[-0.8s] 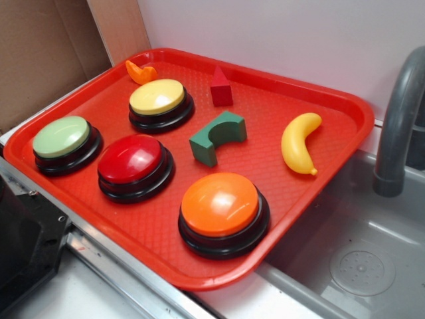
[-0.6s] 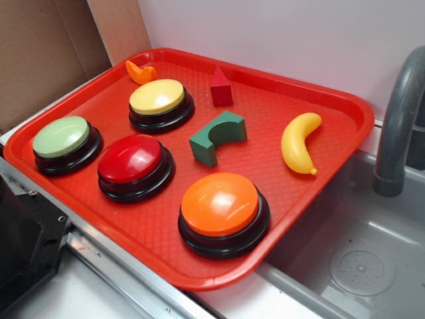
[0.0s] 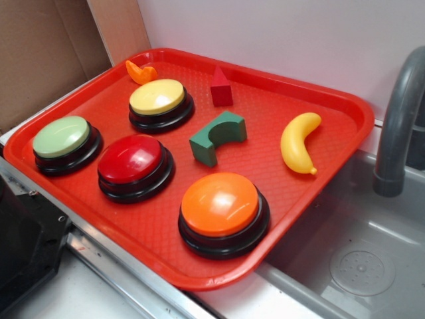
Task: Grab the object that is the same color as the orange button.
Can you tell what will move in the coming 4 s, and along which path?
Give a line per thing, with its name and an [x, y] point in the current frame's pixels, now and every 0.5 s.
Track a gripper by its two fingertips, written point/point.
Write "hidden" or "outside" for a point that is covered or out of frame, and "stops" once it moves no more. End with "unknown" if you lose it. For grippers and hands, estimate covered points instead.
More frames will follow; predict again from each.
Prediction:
robot's right gripper: outside [98, 11]/outside [118, 31]/[164, 16] [111, 56]/[153, 42] [117, 81]/[156, 65] [121, 86]/[158, 71] [128, 81]/[146, 75] [116, 65]/[129, 64] outside

